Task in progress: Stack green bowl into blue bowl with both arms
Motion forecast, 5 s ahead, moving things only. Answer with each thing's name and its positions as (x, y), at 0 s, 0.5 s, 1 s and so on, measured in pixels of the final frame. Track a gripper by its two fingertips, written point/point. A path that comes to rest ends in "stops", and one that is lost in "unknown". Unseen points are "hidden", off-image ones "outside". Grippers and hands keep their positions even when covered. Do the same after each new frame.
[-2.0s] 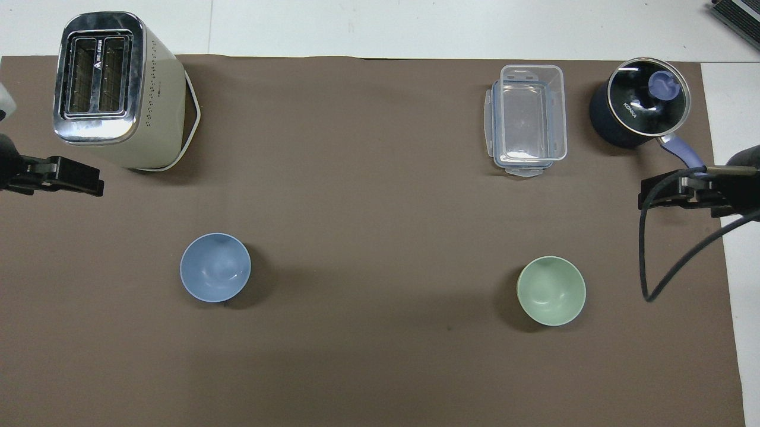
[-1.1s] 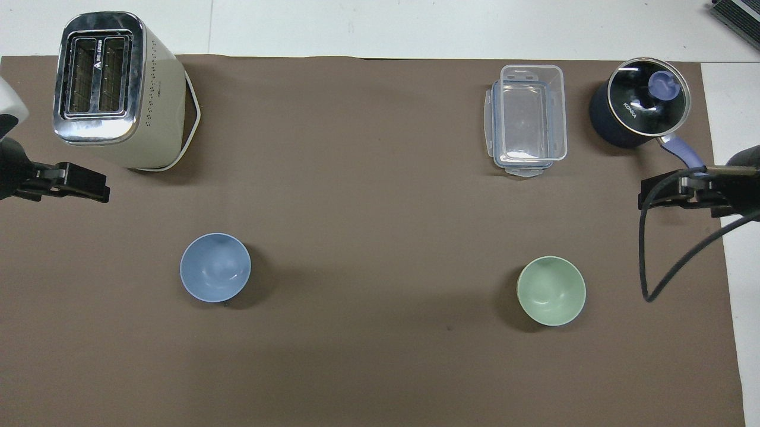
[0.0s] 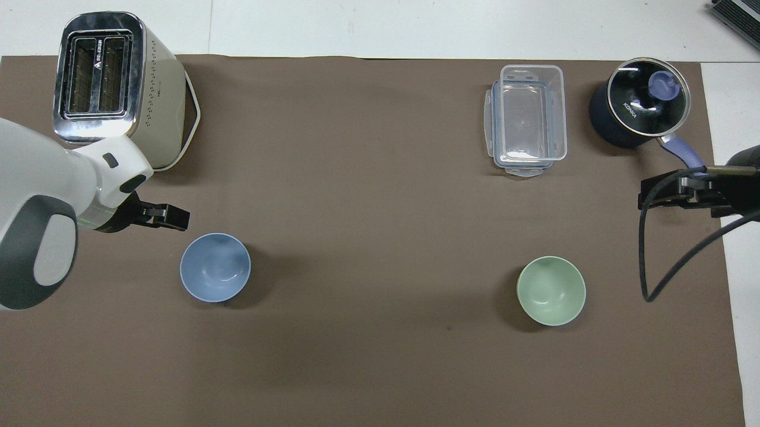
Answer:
blue bowl: (215, 267) (215, 267) (215, 267) (222, 269) (235, 268) (231, 251) (260, 255) (318, 278) (366, 301) (380, 310) (381, 312)
robot's left gripper: (179, 222)/(127, 218) (210, 242)/(164, 237) (217, 255)/(173, 249) (224, 264)/(190, 259) (211, 261)/(206, 260) (201, 244)/(199, 244) (219, 244)/(216, 243) (287, 267)/(284, 266) (339, 290)/(336, 289) (355, 302)/(349, 300) (366, 297)/(326, 289)

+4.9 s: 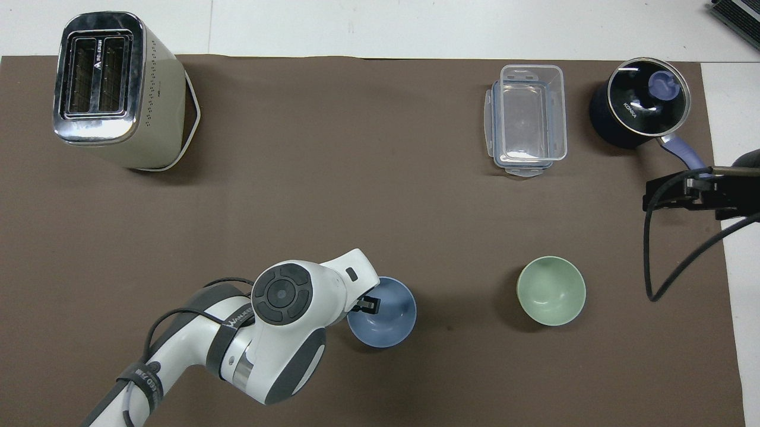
robot's left gripper: (365, 299)/(333, 293) (333, 268)/(286, 262) (256, 207)/(203, 206) (164, 181)/(105, 185) (128, 186)/(69, 182) (126, 188)/(66, 183) (116, 200)/(54, 195) (113, 197)/(49, 194) (106, 196)/(41, 195) stops
robot's right gripper: (717, 211)/(648, 203) (717, 211)/(648, 203) (717, 211)/(648, 203) (717, 211)/(648, 203) (717, 211)/(648, 203) (707, 225)/(641, 219) (658, 261)/(604, 256) (621, 285)/(576, 283) (609, 292)/(567, 293) (595, 295)/(571, 296) (578, 293)/(576, 293)

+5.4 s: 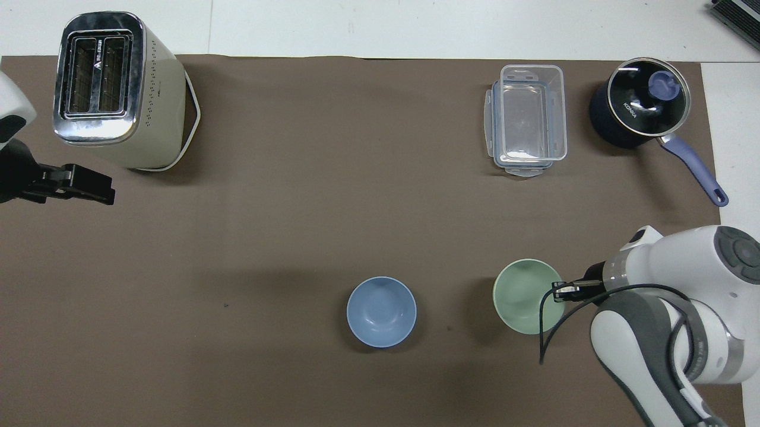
green bowl: (530, 297) (463, 309) (411, 319) (390, 321) (385, 318) (382, 313) stops
robot's right gripper: (561, 296)/(559, 296) (489, 311)/(487, 311) (449, 319)/(447, 319) (427, 321)/(425, 321) (418, 317)/(416, 316) (417, 316)/(415, 316) (424, 315)/(406, 313) (470, 292)/(424, 285) (579, 233)/(527, 224) (681, 204)/(617, 193) (722, 194)/(650, 184)

